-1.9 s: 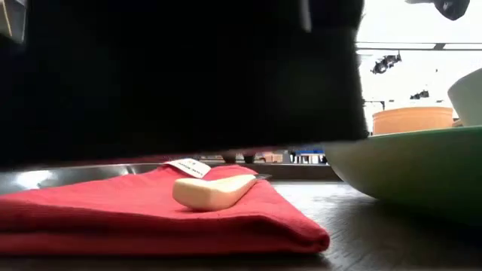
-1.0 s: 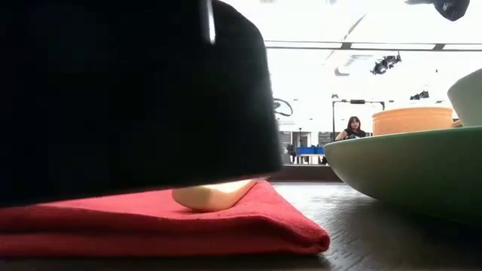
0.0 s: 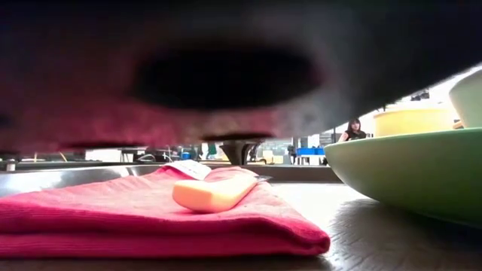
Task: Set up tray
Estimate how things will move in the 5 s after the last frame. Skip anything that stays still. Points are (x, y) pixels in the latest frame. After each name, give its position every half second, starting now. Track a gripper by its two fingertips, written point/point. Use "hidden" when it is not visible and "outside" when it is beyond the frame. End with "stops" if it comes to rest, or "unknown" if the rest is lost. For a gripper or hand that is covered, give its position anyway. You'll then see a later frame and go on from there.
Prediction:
metal fork: hidden hidden (261, 149) (259, 134) (231, 95) (205, 48) (194, 10) (206, 9) (201, 42) (177, 114) (158, 154)
robot's left gripper: (241, 174)/(238, 175) (241, 173)/(238, 173) (251, 153)/(250, 153) (248, 143)/(248, 143) (248, 90)/(248, 90) (216, 45)/(216, 45) outside outside (225, 47)/(226, 47) (206, 114)/(207, 114) (200, 150)/(200, 150)
robot's right gripper: outside outside outside outside/(408, 0) outside/(412, 2) outside/(414, 4) outside/(413, 7) outside outside outside outside

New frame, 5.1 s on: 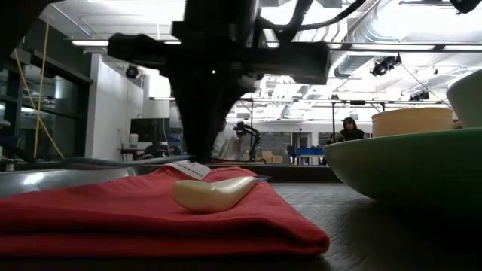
metal fork: (154, 160) (165, 173) (175, 186) (182, 190) (175, 192) stops
robot's left gripper: (197, 159)/(197, 159) (206, 183)/(206, 183) (215, 184)/(233, 187) (209, 179)/(219, 181) (206, 154)/(221, 156) (212, 148)/(241, 151) (221, 88)/(243, 90) (198, 70)/(204, 73) (202, 86)/(205, 83) (191, 77)/(191, 74) (186, 75)/(184, 73)
robot's right gripper: outside outside outside outside outside outside outside outside (320, 10)/(325, 18) (323, 95)/(330, 101) (339, 130)/(347, 132)

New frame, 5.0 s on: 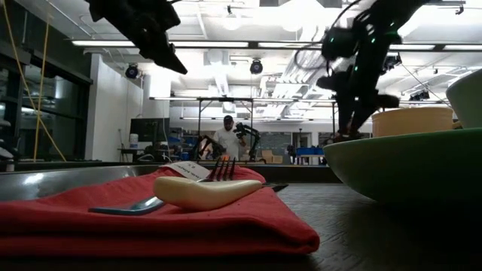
metal spoon: hidden hidden hidden hidden hidden hidden hidden hidden hidden (331, 163) (323, 112)
robot's left gripper: (186, 75)/(184, 73) (181, 71)/(178, 67) (181, 71)/(177, 69) (166, 81)/(163, 78) stops
robot's right gripper: (339, 130)/(347, 132) (341, 161)/(356, 162) (330, 165)/(347, 167) (333, 169)/(350, 167) (332, 180)/(350, 179) (332, 180)/(351, 181) (332, 181)/(350, 181) (334, 181)/(350, 181) (343, 181)/(349, 181) (346, 179)/(346, 179) (326, 126)/(326, 126)

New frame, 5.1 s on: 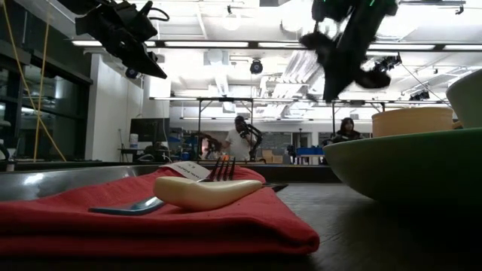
cream-handled knife: (214, 193) (214, 193) (214, 193) (214, 193) (214, 193) (214, 193) (214, 193) (214, 193) (212, 193) (224, 193) (241, 193)
metal fork: (173, 193) (173, 193) (173, 193) (173, 193) (173, 193) (173, 193) (173, 193) (173, 193) (172, 193) (186, 194) (206, 193)
metal spoon: (321, 99) (310, 45) (221, 36) (129, 76) (130, 118) (147, 130) (154, 141) (139, 149) (119, 187) (143, 183) (177, 174)
red folded napkin: (158, 215) (158, 215) (158, 215) (158, 215) (158, 215) (158, 215) (158, 215) (158, 215) (157, 217) (172, 218) (192, 219)
robot's right gripper: (323, 108)/(323, 108) (319, 43)/(319, 43) (231, 15)/(231, 15) (124, 70)/(124, 70) (143, 119)/(143, 119) (158, 131)/(158, 131) (165, 144)/(165, 144) (146, 148)/(146, 148) (129, 183)/(129, 183) (145, 190)/(145, 190) (175, 171)/(175, 171)

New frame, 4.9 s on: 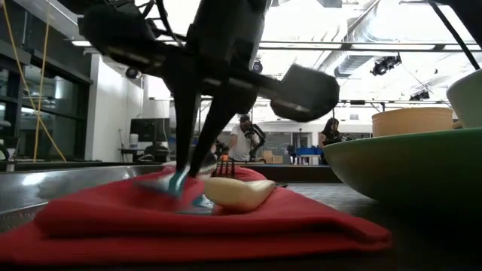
cream-handled knife: (241, 193) (241, 193) (241, 193) (241, 193) (241, 193) (241, 193) (241, 193) (241, 193) (240, 194) (262, 196) (286, 188)
metal spoon: (178, 175) (171, 170) (170, 169) (169, 181) (168, 190) (166, 190) (165, 190) (165, 190) (164, 190) (159, 192) (154, 193)
robot's right gripper: (176, 178)/(176, 178) (173, 170)/(173, 170) (169, 169)/(169, 169) (174, 174)/(174, 174) (162, 170)/(182, 176) (150, 147)/(181, 159) (216, 136)/(247, 143) (242, 162)/(275, 165) (245, 182)/(278, 184) (248, 198)/(271, 199) (251, 198)/(259, 199)

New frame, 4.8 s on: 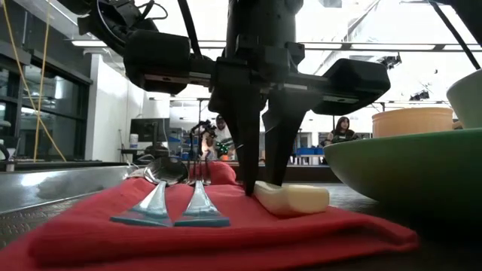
cream-handled knife: (285, 197) (289, 175) (293, 153) (294, 144) (290, 155) (287, 167) (285, 181) (283, 194) stops
robot's right gripper: (252, 198)/(257, 199) (253, 186)/(258, 187) (246, 153)/(250, 153) (254, 151)/(258, 152) (250, 160)/(254, 161) (239, 169)/(248, 171) (237, 169)/(251, 171) (232, 169)/(254, 172) (250, 163)/(260, 164) (238, 137)/(238, 137) (233, 141)/(233, 141)

